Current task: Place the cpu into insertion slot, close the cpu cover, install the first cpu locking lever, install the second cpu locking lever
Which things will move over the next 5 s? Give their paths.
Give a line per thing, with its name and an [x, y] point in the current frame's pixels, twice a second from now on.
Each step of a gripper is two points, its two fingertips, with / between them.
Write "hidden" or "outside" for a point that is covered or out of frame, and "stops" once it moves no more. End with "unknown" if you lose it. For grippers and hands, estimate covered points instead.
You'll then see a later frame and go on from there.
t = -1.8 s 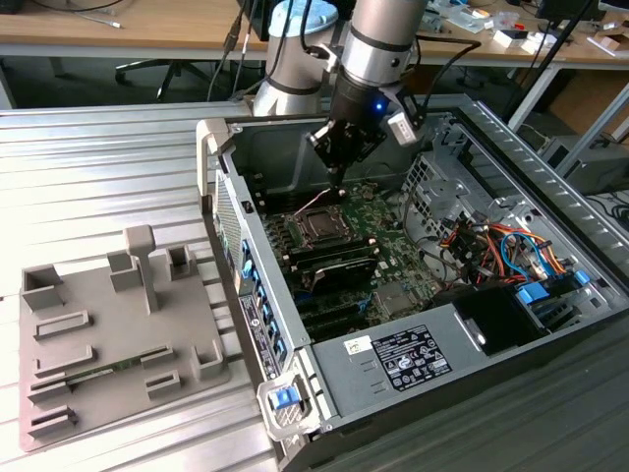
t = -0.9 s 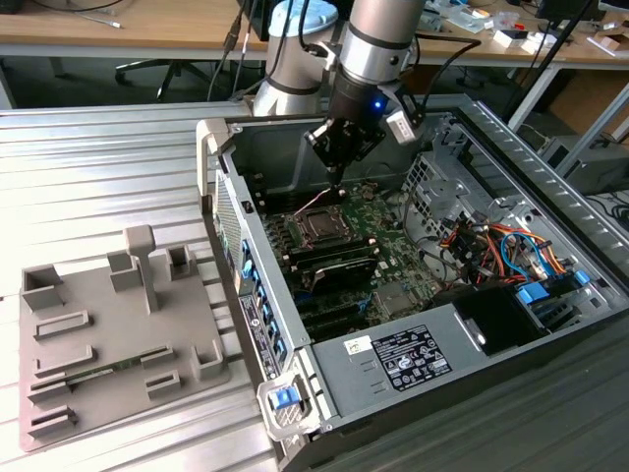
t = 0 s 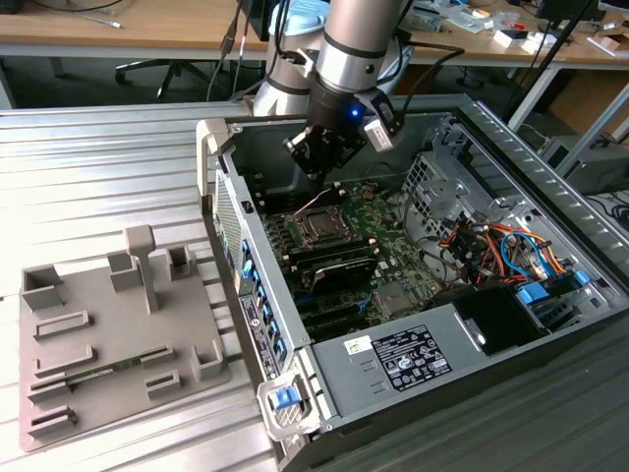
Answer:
gripper: [318, 184]/[317, 184] [316, 186]/[316, 187] [315, 187]/[314, 187] [314, 188]/[313, 188] [314, 189]/[313, 189] [313, 189]/[313, 189] [310, 190]/[310, 190] [309, 192]/[309, 192] [307, 195]/[307, 195] stops

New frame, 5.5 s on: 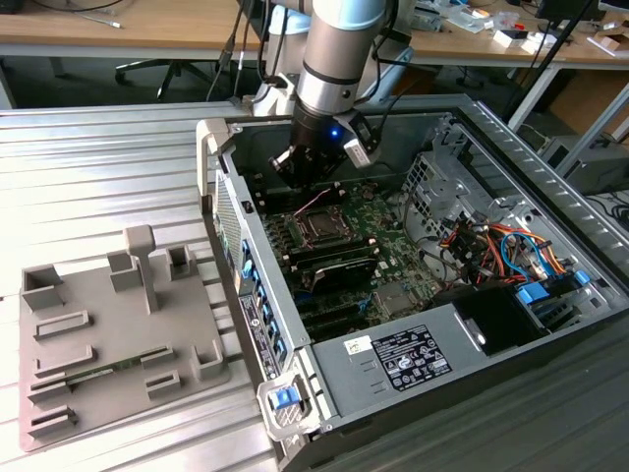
gripper: [303, 196]/[303, 196] [303, 198]/[302, 198] [303, 198]/[303, 198] [304, 199]/[304, 199] [305, 198]/[305, 198] [305, 199]/[305, 199] [309, 199]/[309, 199] [313, 198]/[313, 198] stops

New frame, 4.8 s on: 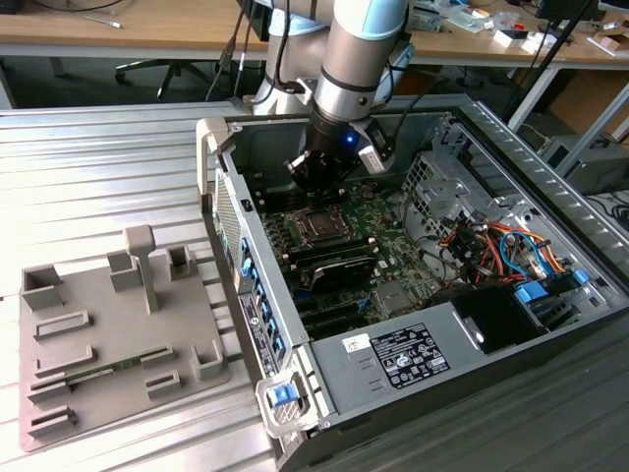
gripper: [317, 199]/[316, 199] [319, 200]/[318, 200] [321, 201]/[320, 201] [324, 202]/[324, 202] [326, 202]/[326, 202] [328, 203]/[328, 203] [330, 204]/[329, 204] [331, 204]/[331, 204] stops

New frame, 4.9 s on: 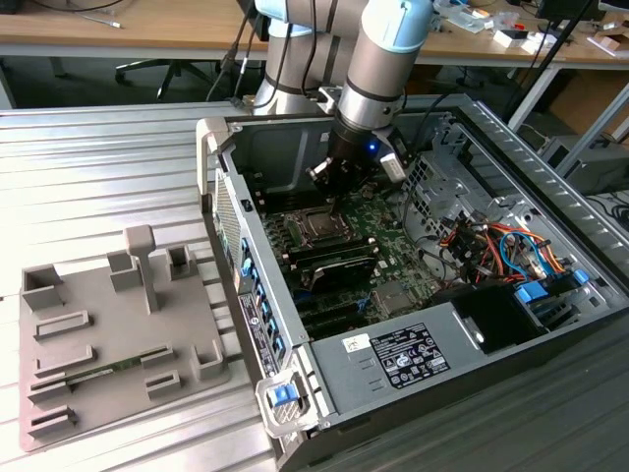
metal cpu locking lever: [313, 209] [311, 206] [306, 199] [310, 199] stops
gripper: [335, 205]/[335, 205] [336, 202]/[336, 202] [338, 197]/[337, 197] [340, 189]/[340, 189] [344, 177]/[344, 177] [345, 171]/[345, 171] [345, 170]/[345, 170] [340, 168]/[339, 168] [328, 170]/[328, 170] [325, 170]/[325, 171] [321, 171]/[321, 171]

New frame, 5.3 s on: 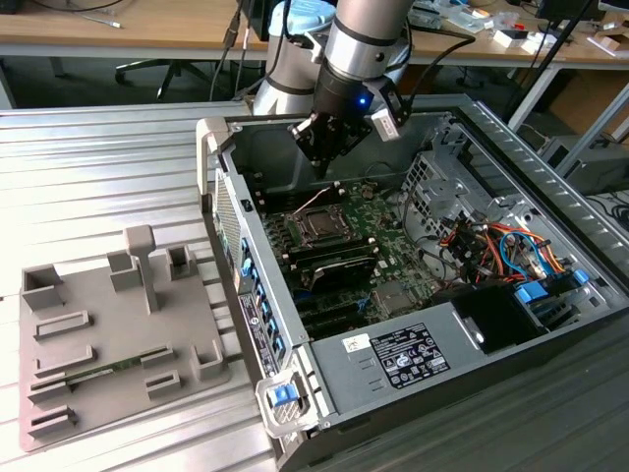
gripper: [320, 171]/[320, 171] [318, 171]/[318, 171] [317, 172]/[316, 172] [315, 174]/[315, 174] [317, 179]/[317, 179] [314, 183]/[314, 183] [313, 185]/[313, 185] [312, 187]/[312, 187] [312, 190]/[311, 190] stops

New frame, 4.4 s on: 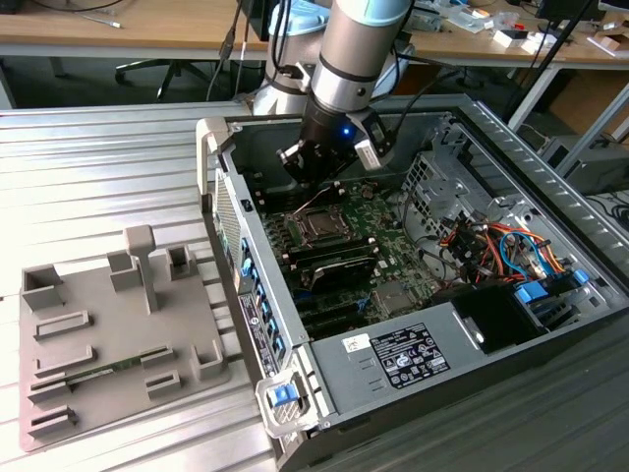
gripper: [311, 192]/[310, 192] [309, 193]/[309, 193] [308, 191]/[308, 192] [309, 192]/[309, 192] [311, 192]/[311, 192] [315, 192]/[315, 192] [318, 191]/[318, 192] [320, 192]/[320, 192] stops

